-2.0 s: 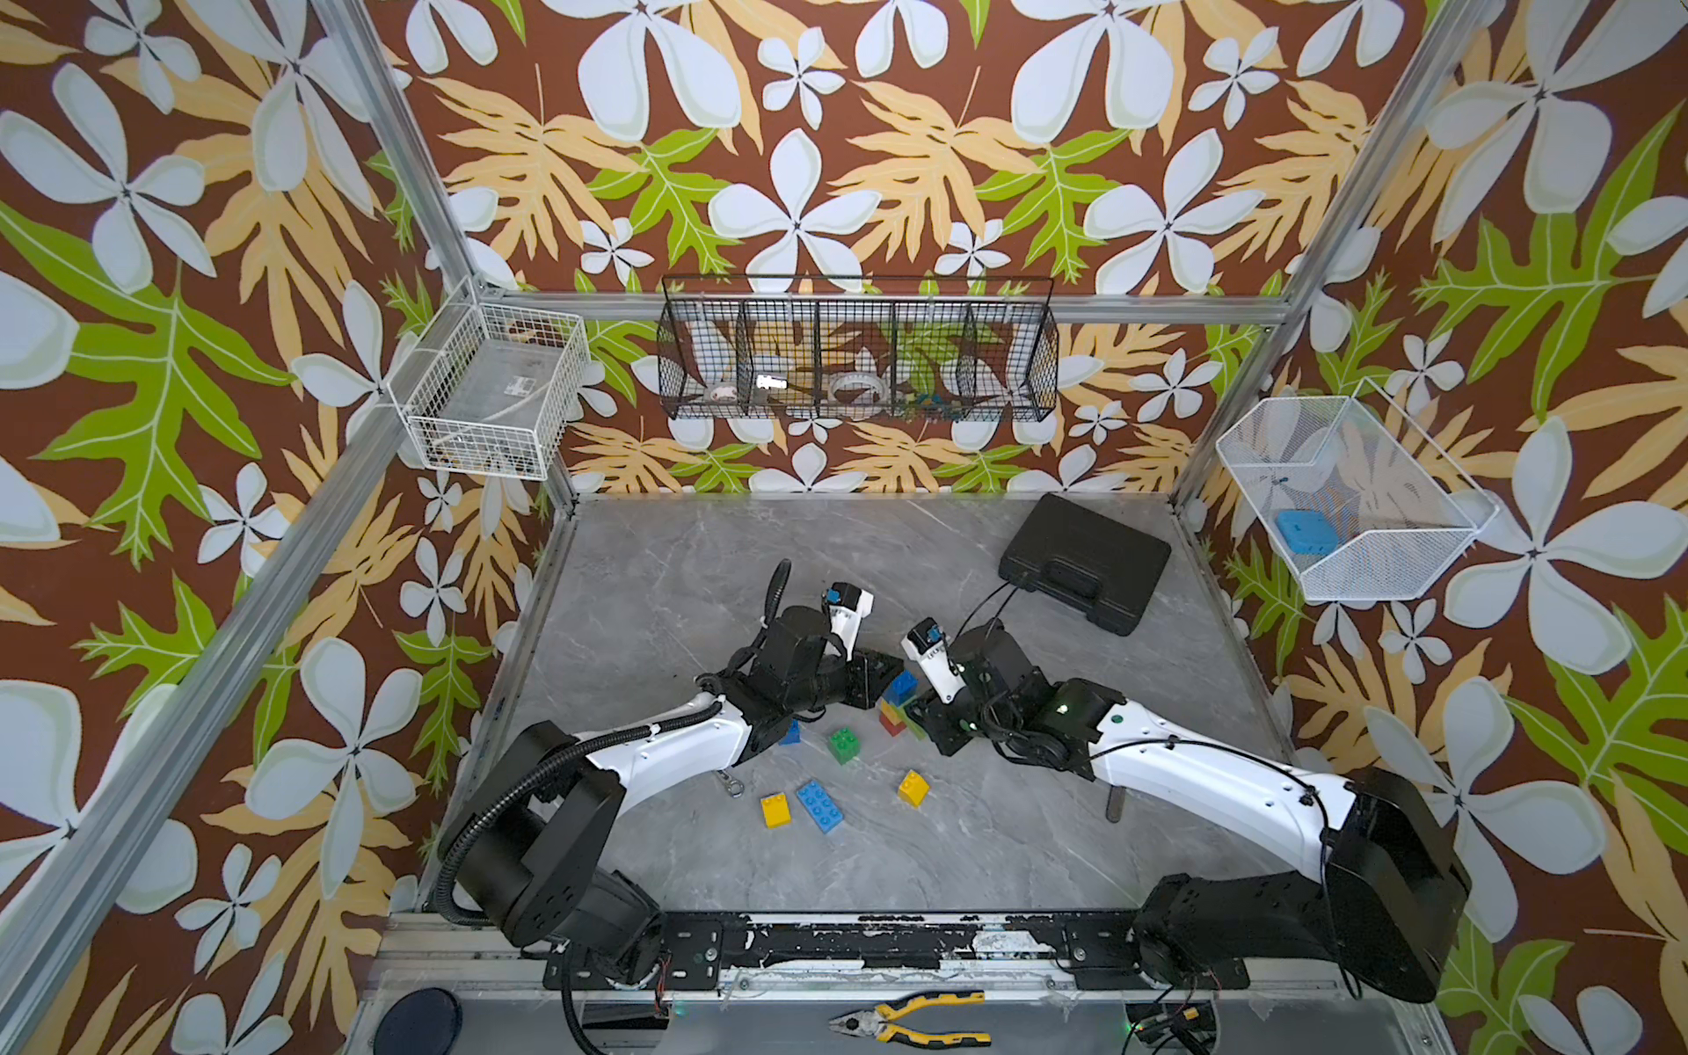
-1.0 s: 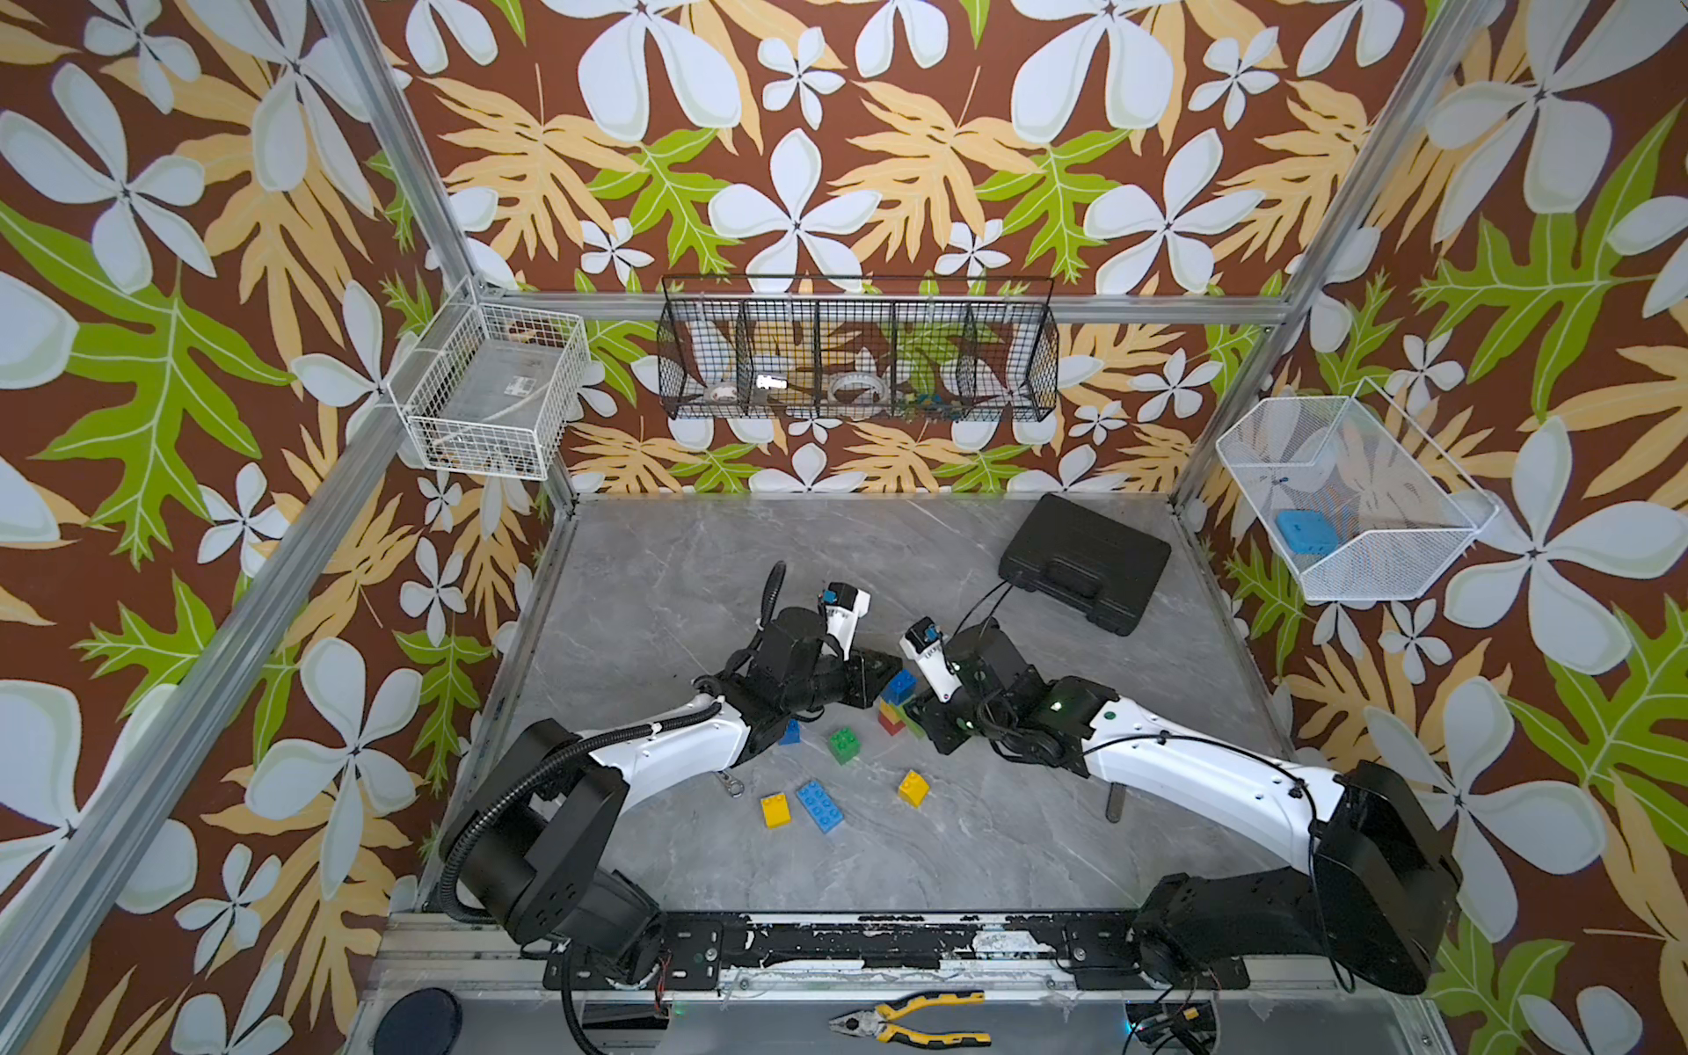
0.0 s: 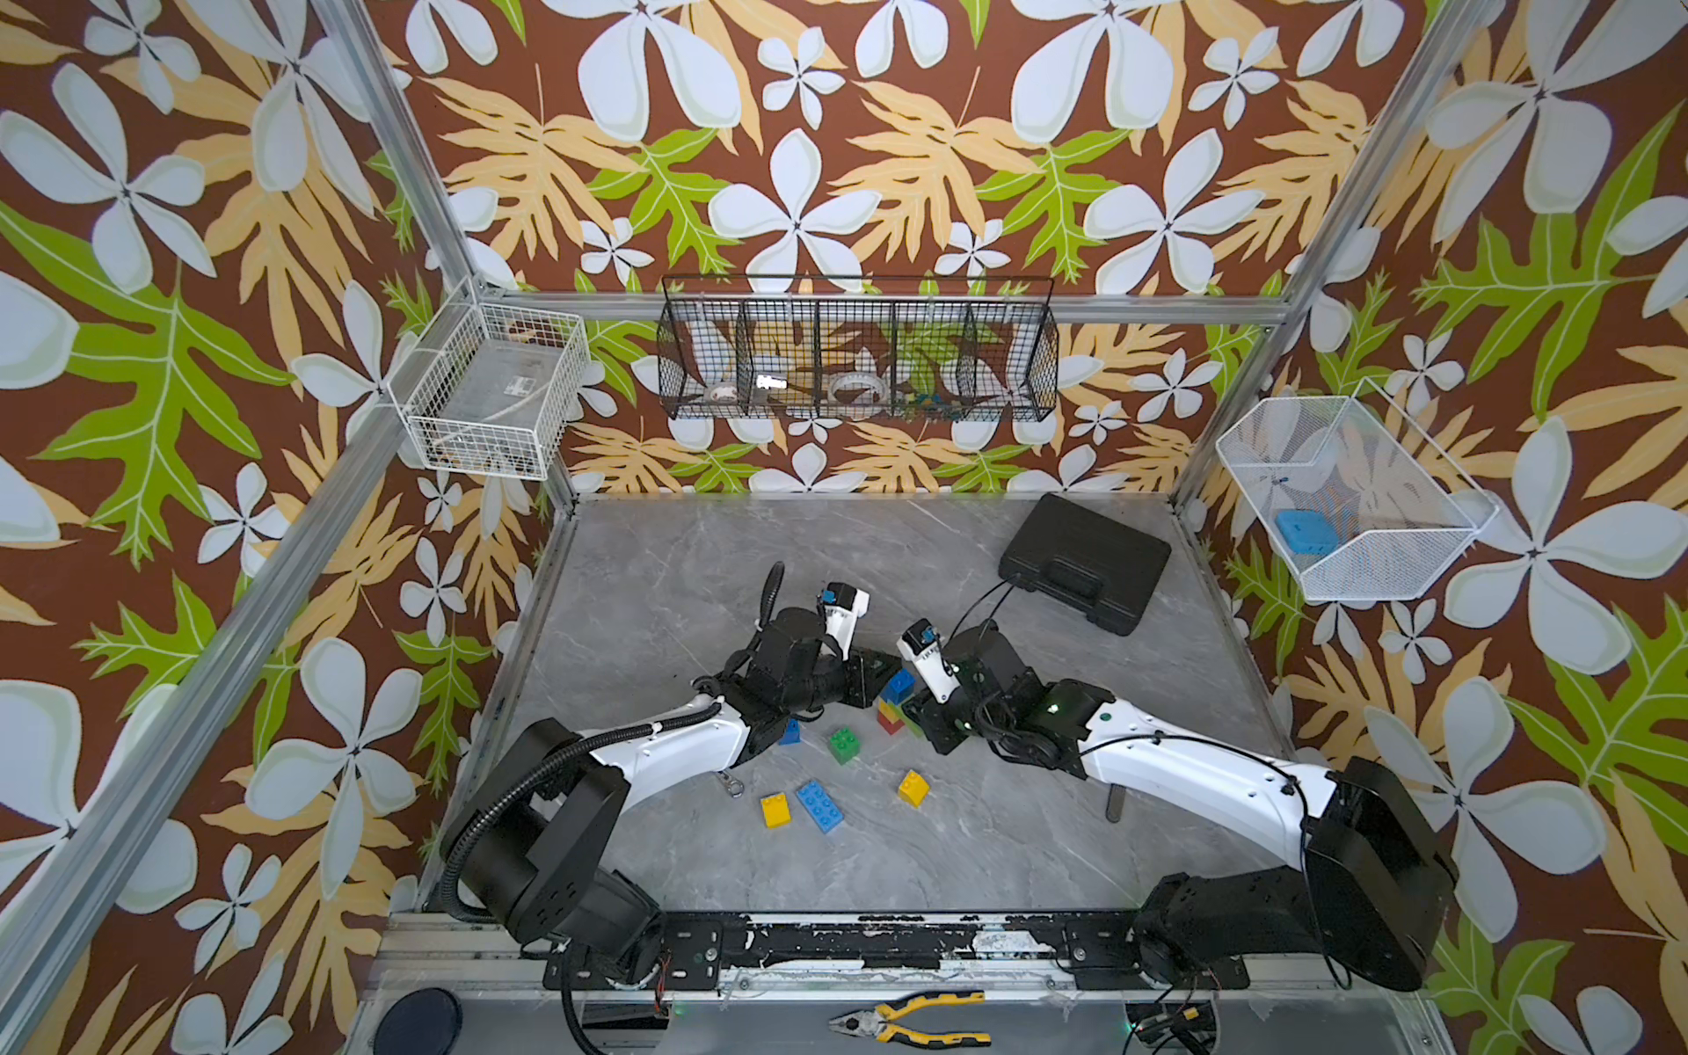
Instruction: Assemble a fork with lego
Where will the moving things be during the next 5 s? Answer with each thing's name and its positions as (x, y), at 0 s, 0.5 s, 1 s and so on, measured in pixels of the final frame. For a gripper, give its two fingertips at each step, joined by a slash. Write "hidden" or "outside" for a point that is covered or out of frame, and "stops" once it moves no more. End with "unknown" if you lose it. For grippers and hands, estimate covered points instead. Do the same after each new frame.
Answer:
robot's right gripper: (905, 710)/(921, 698) (905, 709)/(920, 697) (901, 695)/(945, 670) (927, 691)/(953, 707) (921, 691)/(932, 719) (918, 694)/(925, 719) (915, 698)/(921, 718) (917, 701)/(921, 718) (924, 681)/(940, 704) (922, 676)/(962, 679) (912, 663)/(958, 652)

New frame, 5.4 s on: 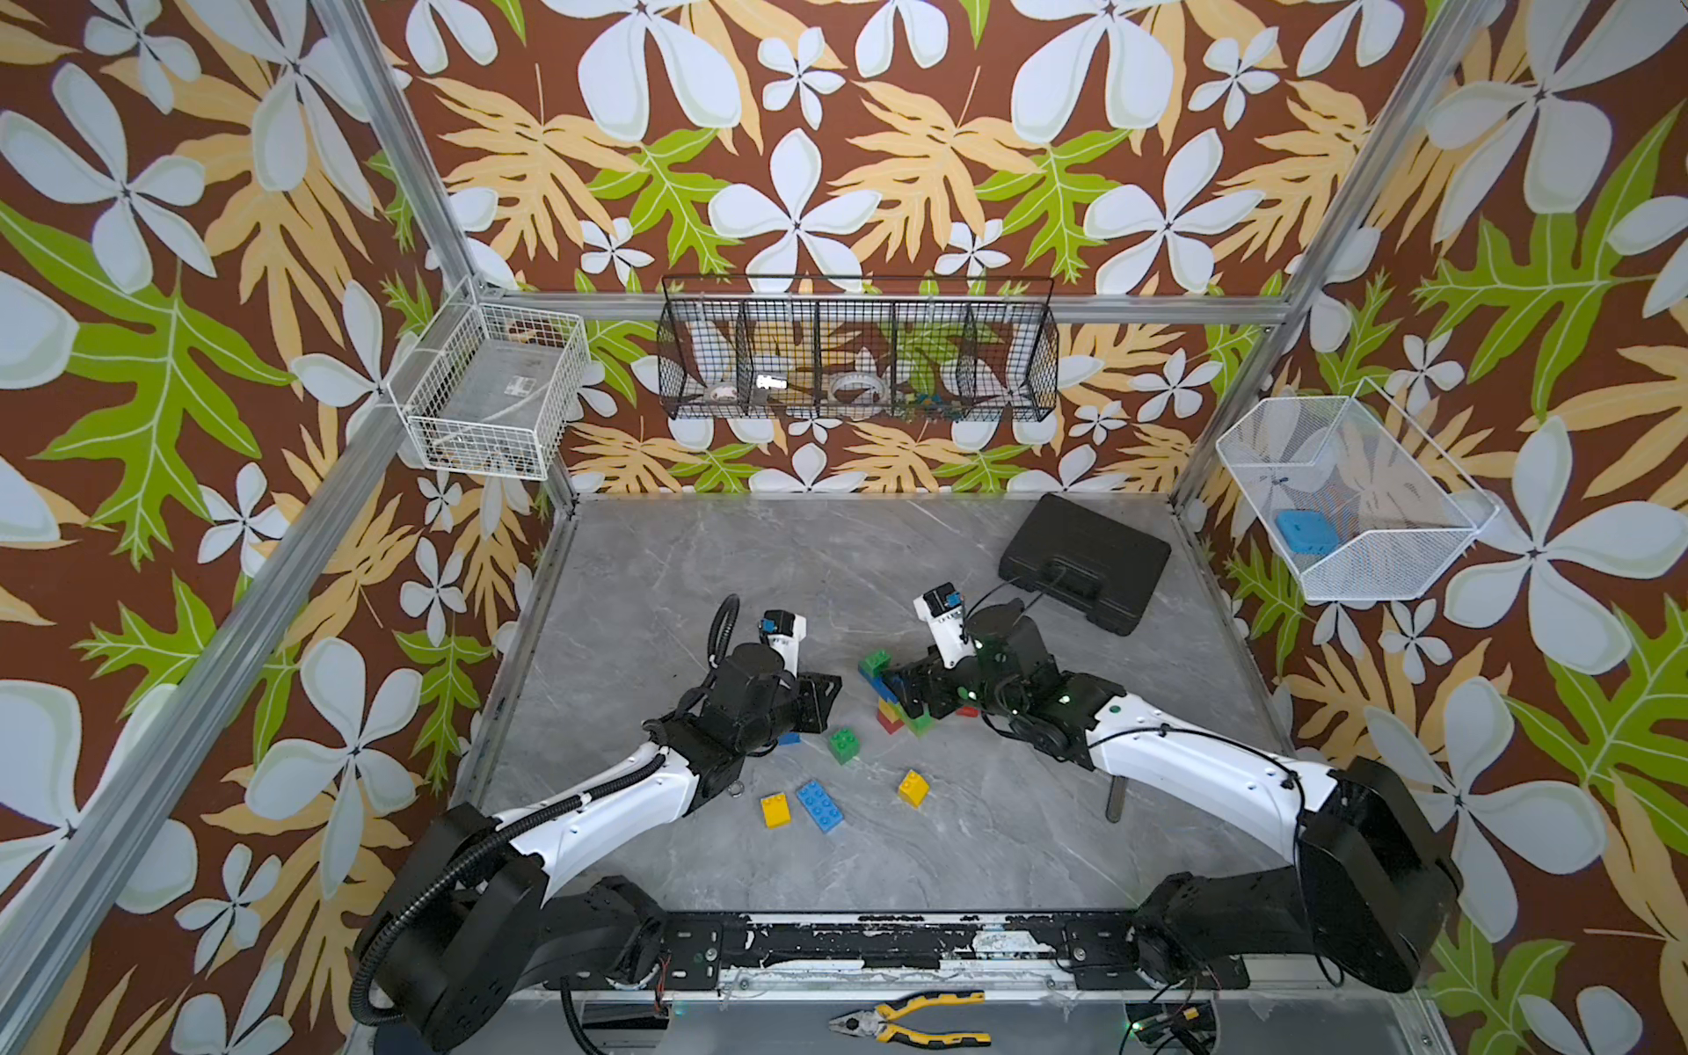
multicolored lego assembly: (897, 691) (897, 691) (899, 689) (906, 684) (915, 681) (920, 679) (916, 676) (913, 673) (915, 670) (930, 643) (936, 619)
green lego brick: (844, 744) (844, 745) (844, 748) (844, 752) (844, 748) (844, 746) (841, 746) hidden hidden (878, 715) (898, 693)
robot's left gripper: (829, 681)/(840, 681) (849, 702)/(860, 702) (869, 719)/(877, 720) (882, 720)/(894, 722) (886, 716)/(910, 720) (888, 710)/(917, 715) (883, 710)/(912, 714) (868, 726)/(886, 728) (888, 723)/(897, 725) (931, 690)/(940, 691) (951, 642)/(965, 644)
robot's right gripper: (882, 675)/(927, 652) (877, 677)/(913, 656) (879, 677)/(911, 661) (881, 664)/(910, 655) (890, 652)/(917, 647) (905, 645)/(929, 644) (892, 629)/(912, 630) (910, 593)/(940, 589) (966, 617)/(1002, 612) (1009, 632)/(1049, 628) (1025, 644)/(1071, 643)

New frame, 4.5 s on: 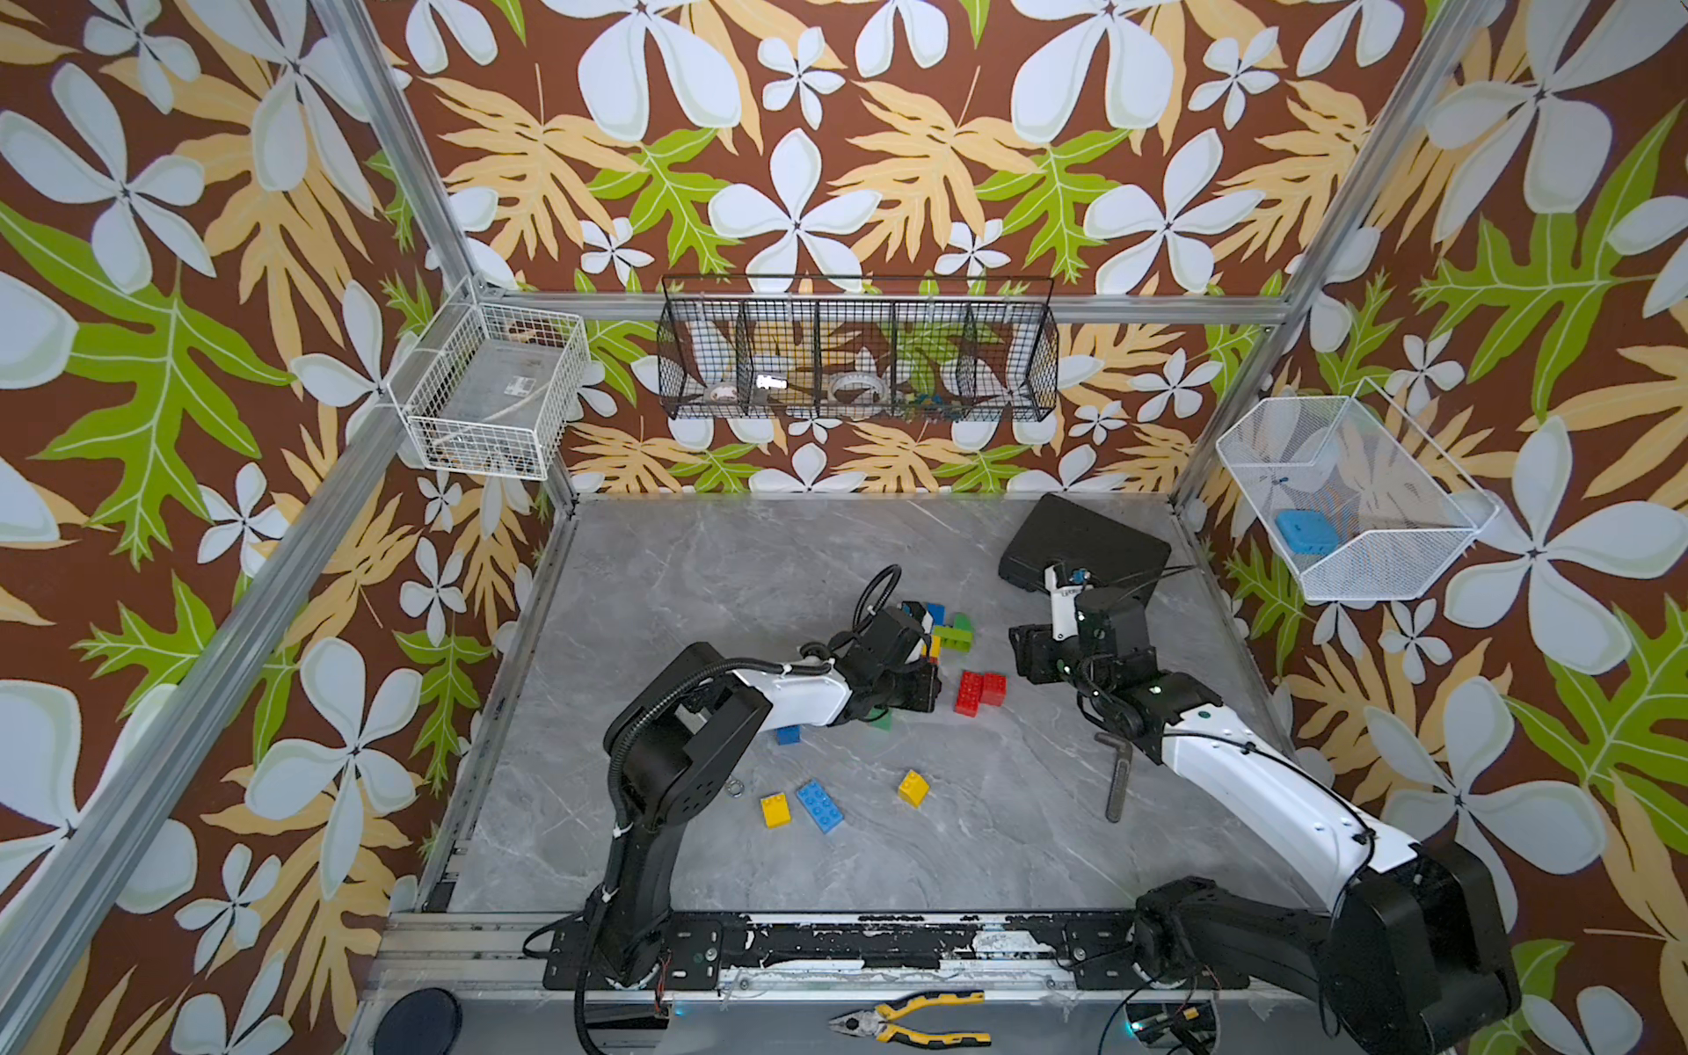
robot's left gripper: (933, 686)/(941, 688) (950, 639)/(965, 641) (836, 655)/(860, 654) (767, 692)/(795, 683) (774, 693)/(800, 684) (765, 695)/(789, 685) (727, 709)/(745, 694) stops
robot's right gripper: (1011, 632)/(1051, 629) (1025, 645)/(1071, 644) (922, 681)/(966, 661) (883, 691)/(917, 668) (890, 696)/(916, 678) (891, 683)/(907, 672) (822, 684)/(832, 665) (780, 676)/(783, 655) (787, 712)/(786, 691) stops

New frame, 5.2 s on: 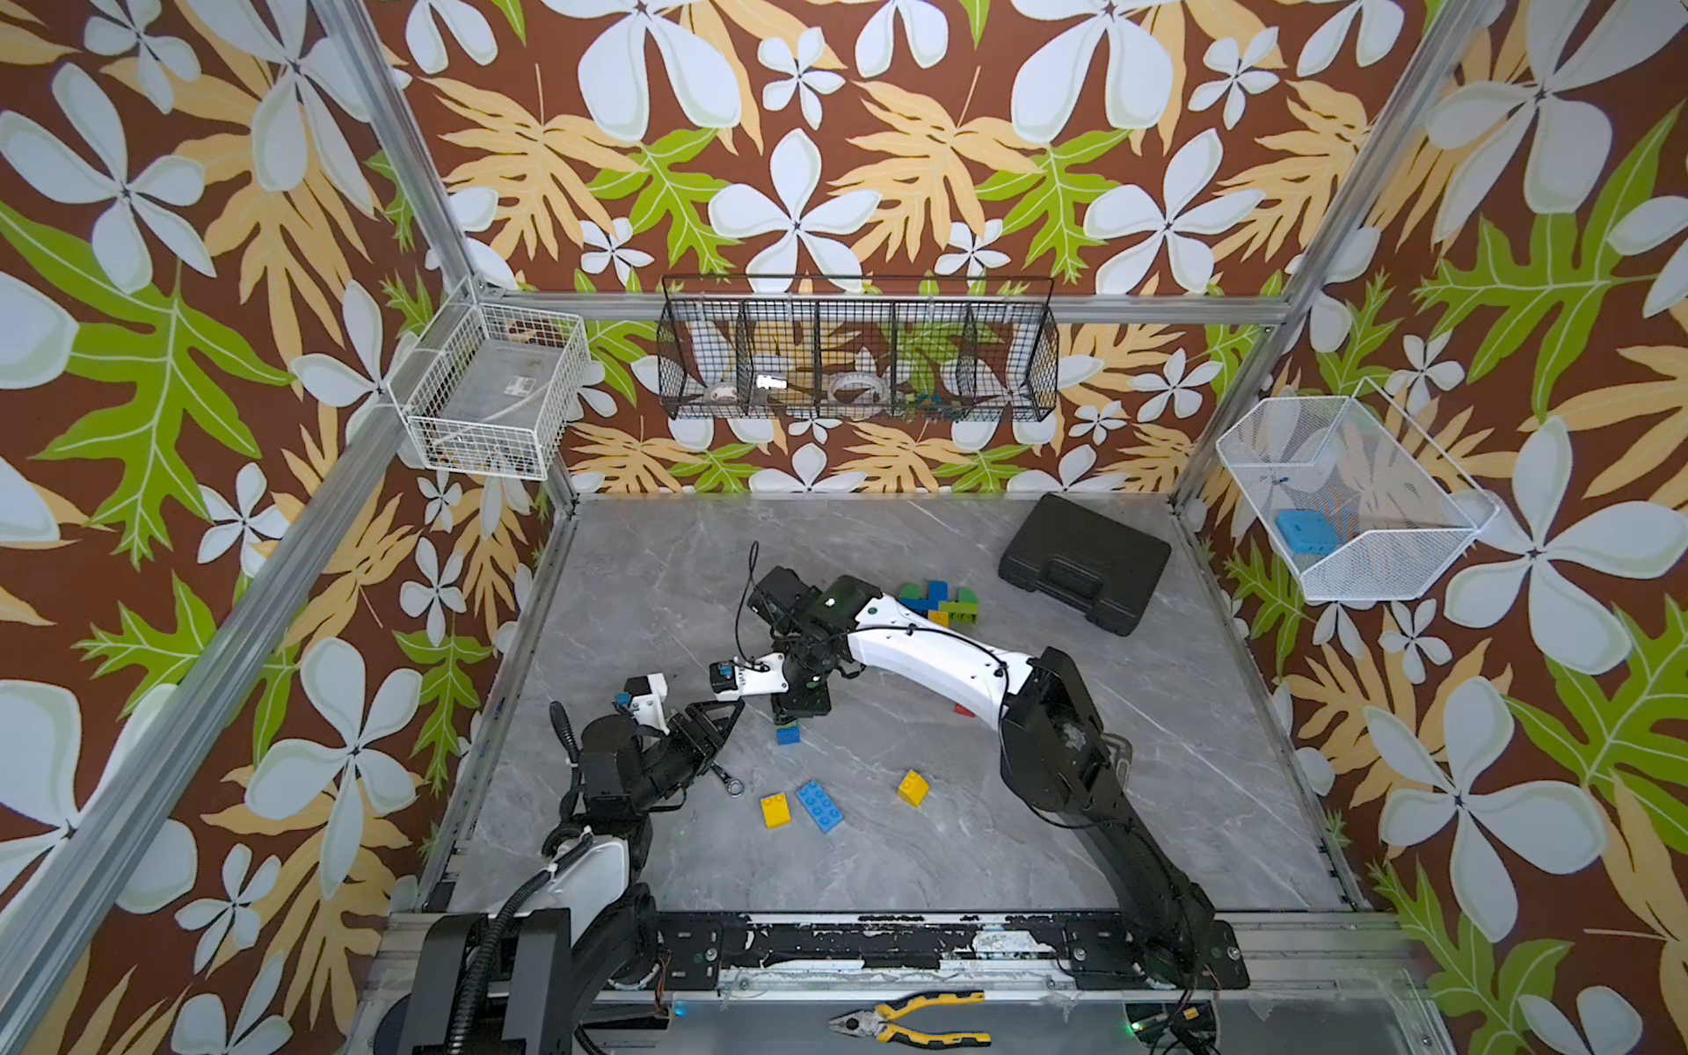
small blue lego brick: (786, 728) (788, 728) (791, 726) (819, 716) (854, 719) (876, 723) hidden hidden (876, 723) (876, 723) hidden
long light blue lego brick: (818, 804) (818, 804) (818, 804) (818, 804) (818, 804) (818, 804) (818, 804) (818, 804) hidden hidden (827, 749)
robot's left gripper: (730, 720)/(741, 702) (730, 719)/(741, 701) (730, 717)/(741, 699) (738, 712)/(754, 695) (789, 703)/(810, 691) (815, 709)/(838, 700) (797, 695)/(827, 684) (731, 742)/(761, 724) (730, 771)/(760, 750) (732, 771)/(762, 751) (747, 733)/(777, 715)
robot's right gripper: (779, 722)/(776, 703) (781, 723)/(779, 703) (788, 723)/(786, 704) (801, 714)/(803, 695) (860, 710)/(867, 692) (873, 714)/(882, 697) (849, 692)/(874, 662) (802, 788)/(831, 762) (807, 823)/(840, 799) (816, 820)/(836, 805) (824, 749)/(840, 736)

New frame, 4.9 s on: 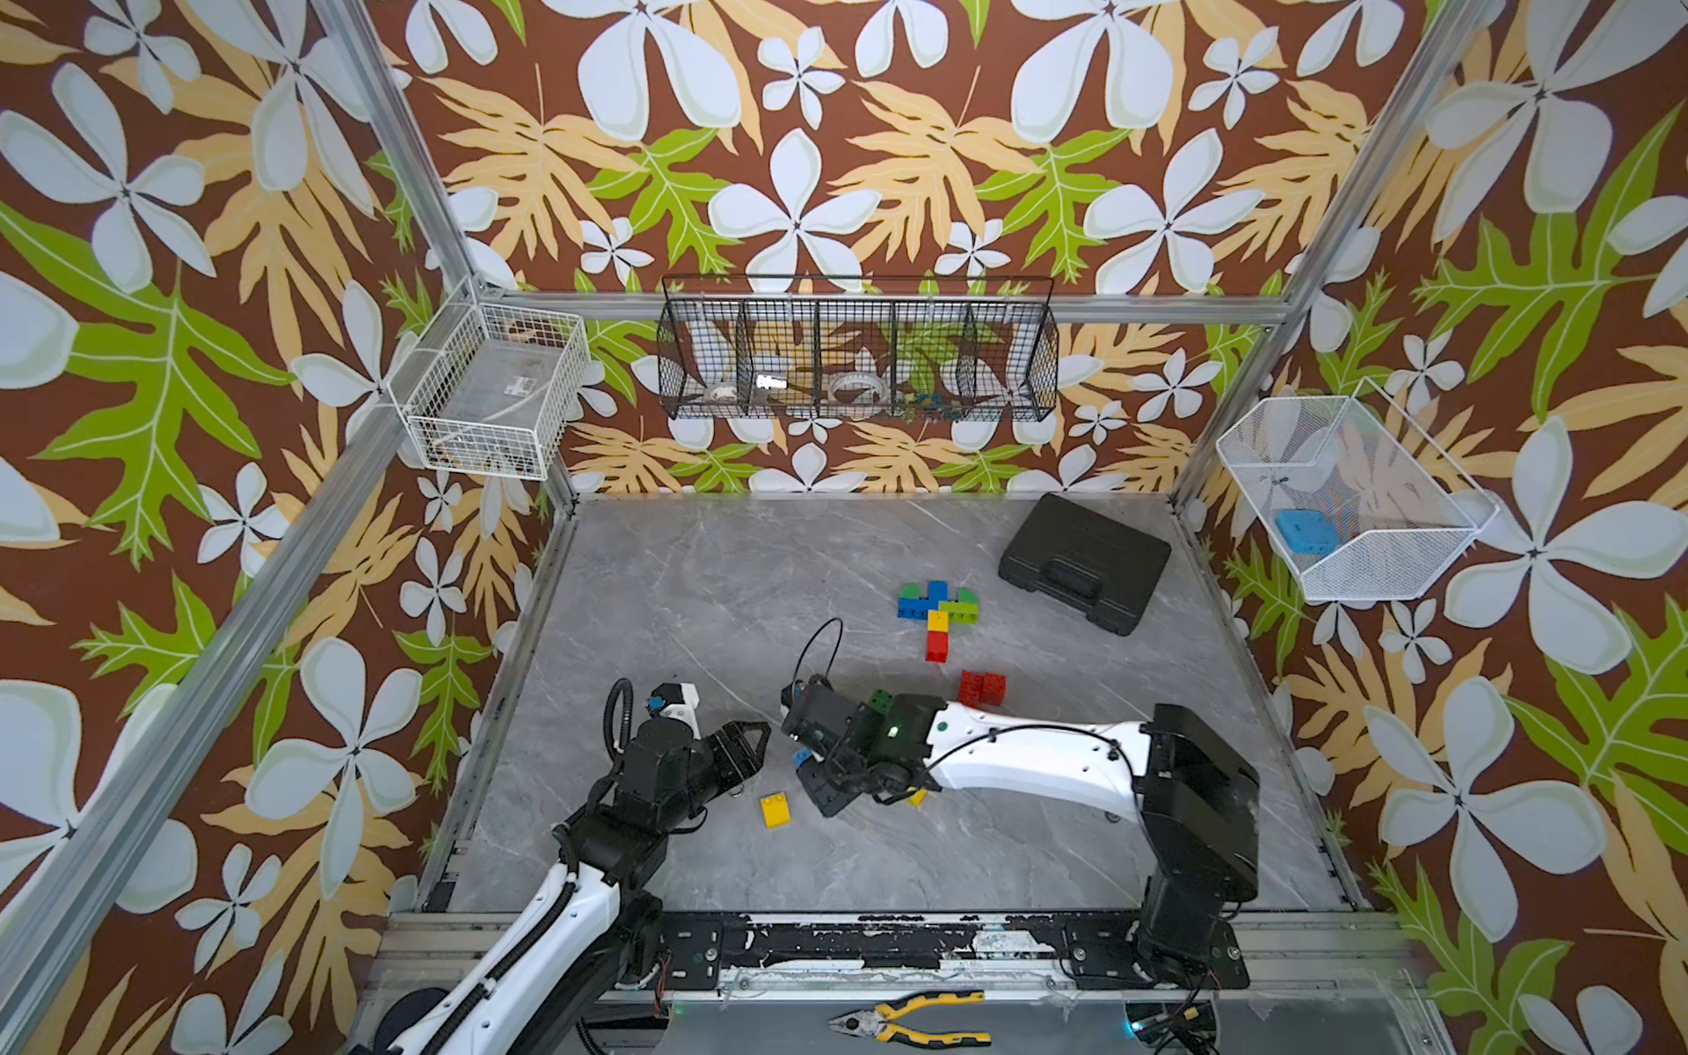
long light blue lego brick: (815, 768) (876, 675) stops
robot's left gripper: (738, 747)/(768, 728) (806, 701)/(838, 689) (801, 715)/(831, 701) stops
robot's right gripper: (812, 783)/(829, 770) (876, 692)/(889, 676) (862, 689)/(872, 673) (866, 694)/(876, 679) (864, 699)/(875, 685) stops

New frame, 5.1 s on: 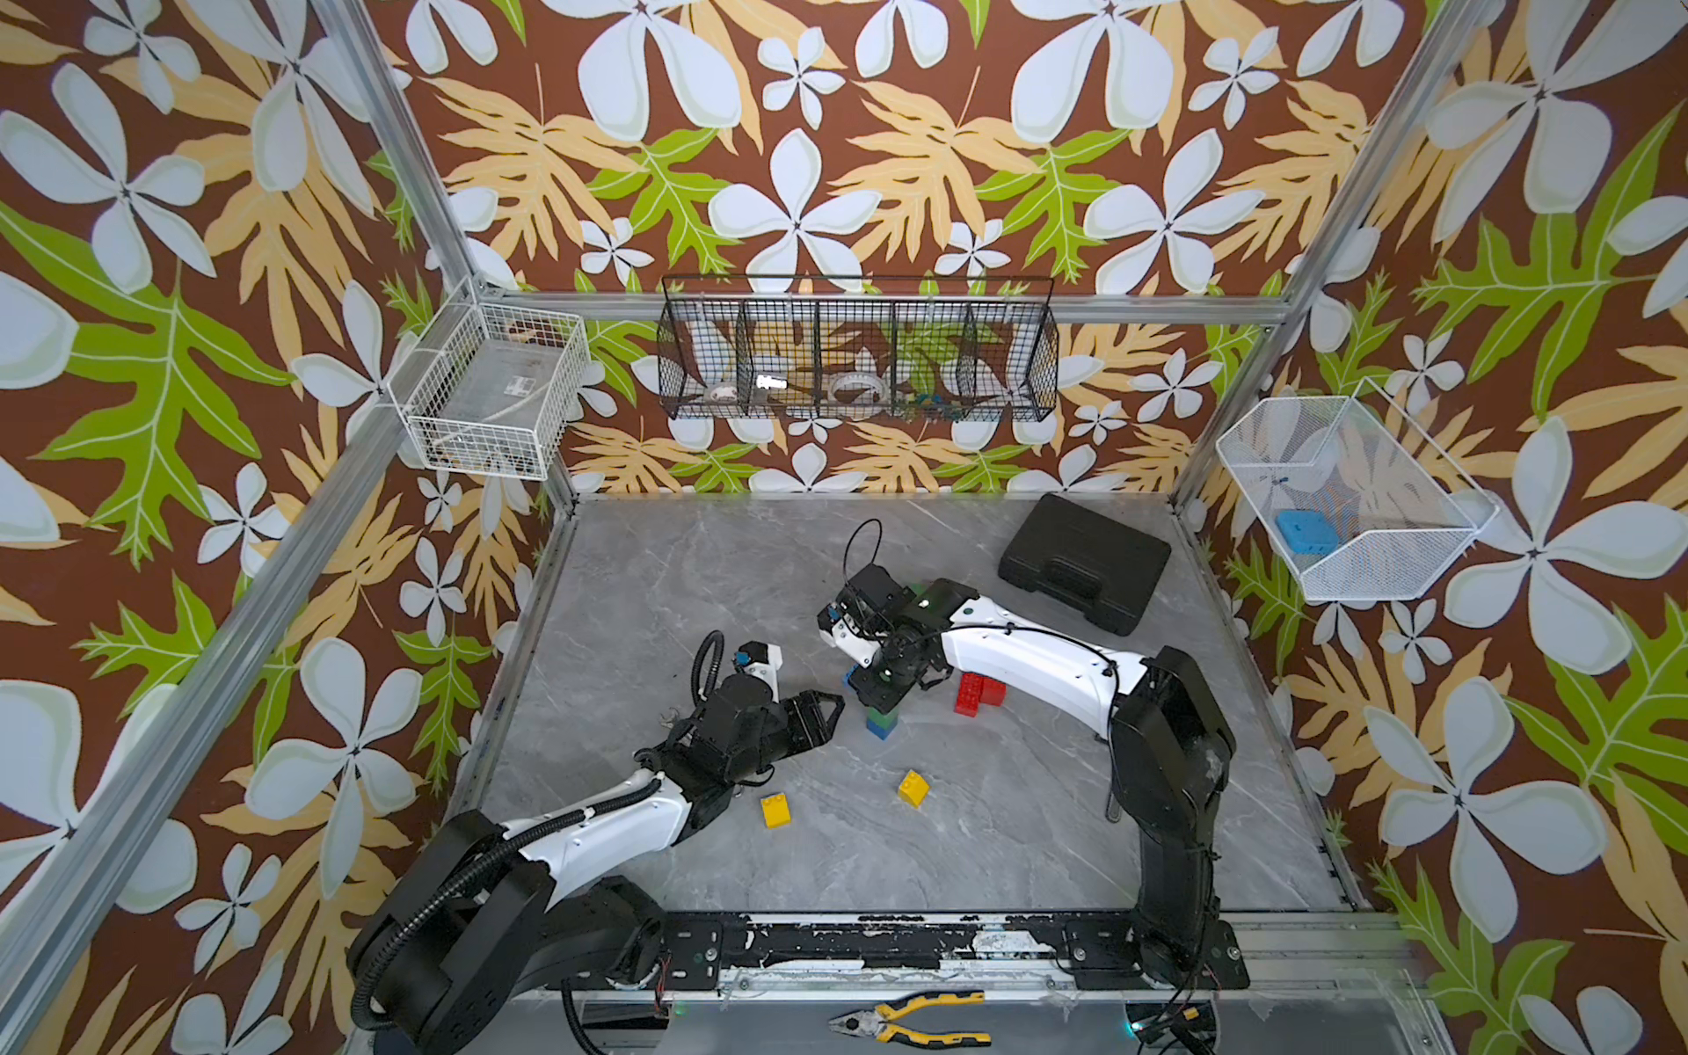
long red lego brick: (968, 694) (968, 694) (968, 694) (968, 694) (968, 694) (968, 694) (970, 696) (971, 709) (976, 745) (979, 747) (980, 732)
robot's left gripper: (812, 713)/(842, 702) (812, 711)/(842, 701) (801, 693)/(835, 683) (875, 649)/(915, 653) (877, 648)/(918, 654) (878, 649)/(918, 655) (878, 649)/(918, 655) (861, 648)/(902, 653) (864, 686)/(903, 697) stops
robot's right gripper: (870, 705)/(882, 691) (871, 703)/(884, 690) (873, 658)/(913, 637) (953, 667)/(984, 671) (951, 672)/(983, 679) (954, 673)/(987, 680) (959, 676)/(982, 680) (961, 692)/(980, 692) (961, 730)/(980, 726) stops

